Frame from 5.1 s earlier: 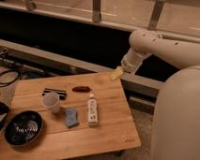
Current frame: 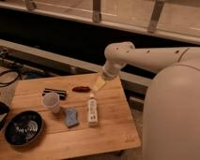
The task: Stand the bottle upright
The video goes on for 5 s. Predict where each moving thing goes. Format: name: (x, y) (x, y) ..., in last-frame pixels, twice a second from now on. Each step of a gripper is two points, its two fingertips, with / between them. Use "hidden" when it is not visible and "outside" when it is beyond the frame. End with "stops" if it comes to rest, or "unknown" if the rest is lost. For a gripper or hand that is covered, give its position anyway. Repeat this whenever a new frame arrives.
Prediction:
robot's right gripper: (95, 91)/(111, 76) (93, 95)/(110, 78) (92, 97)/(109, 80) (91, 98)/(107, 81) (89, 99)/(106, 82) (88, 101)/(105, 84) (87, 104)/(104, 86) (86, 101)/(104, 84) (88, 94)/(108, 81) (86, 98)/(105, 86) (86, 101)/(105, 88)

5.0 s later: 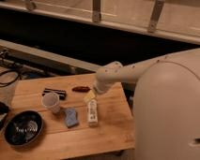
robot's right gripper: (86, 101)/(105, 88) (85, 103)/(104, 88) (84, 105)/(103, 90) (83, 103)/(103, 89) (82, 99)/(103, 89) (81, 100)/(102, 90) (79, 101)/(100, 91) (80, 100)/(102, 92) (81, 99)/(102, 94) (80, 100)/(101, 94) (79, 101)/(101, 95)

